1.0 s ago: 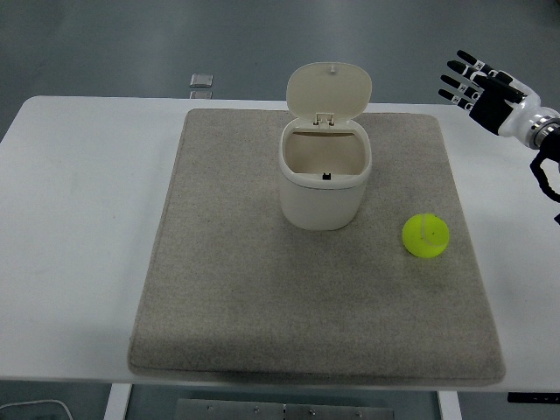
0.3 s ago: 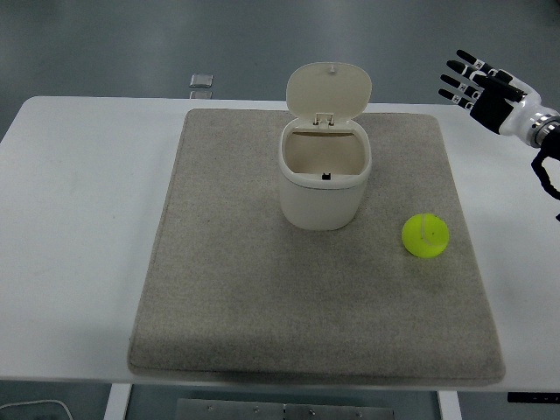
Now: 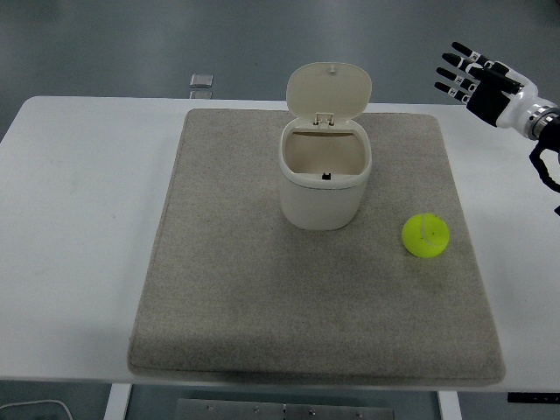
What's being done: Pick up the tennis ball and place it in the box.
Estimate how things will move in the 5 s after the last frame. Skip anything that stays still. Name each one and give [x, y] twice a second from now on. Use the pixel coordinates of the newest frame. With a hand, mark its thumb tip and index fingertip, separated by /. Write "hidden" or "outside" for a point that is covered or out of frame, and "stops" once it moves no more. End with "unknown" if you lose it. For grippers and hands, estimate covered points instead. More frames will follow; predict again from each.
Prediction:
yellow-green tennis ball: [425, 235] [425, 235] [425, 235] [425, 235] [425, 235] [425, 235] [422, 235] [424, 236] [424, 233] [422, 195] [399, 136]
black and white robot hand: [471, 71]/[453, 45] [470, 75]/[453, 48] [425, 76]/[431, 42] [431, 128]/[425, 80] [443, 188]/[420, 135] [444, 226]/[414, 172] [434, 251]/[404, 195] [426, 258]/[396, 204] [424, 254]/[398, 216] [420, 216]/[398, 178] [397, 159]/[372, 117]

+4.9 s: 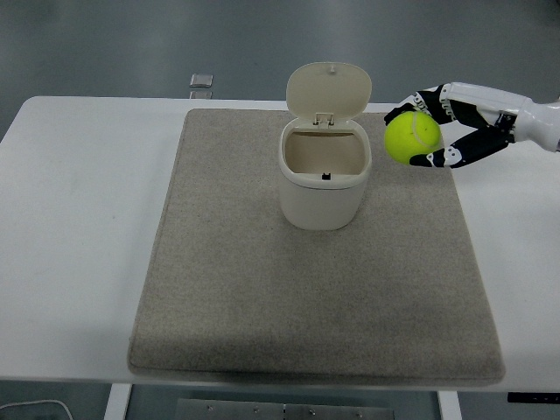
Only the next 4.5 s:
yellow-green tennis ball: [412, 138] [361, 131] [347, 137] [345, 141] [338, 161] [336, 176] stops
black and white robot hand: [410, 161]/[385, 119] [358, 153]/[335, 111] [343, 158]/[322, 117] [341, 163]/[320, 122] [358, 171]/[329, 123] [394, 159]/[363, 105] [417, 116]/[415, 73] [450, 98]/[437, 63] [451, 99]/[438, 66] [448, 102]/[436, 69]

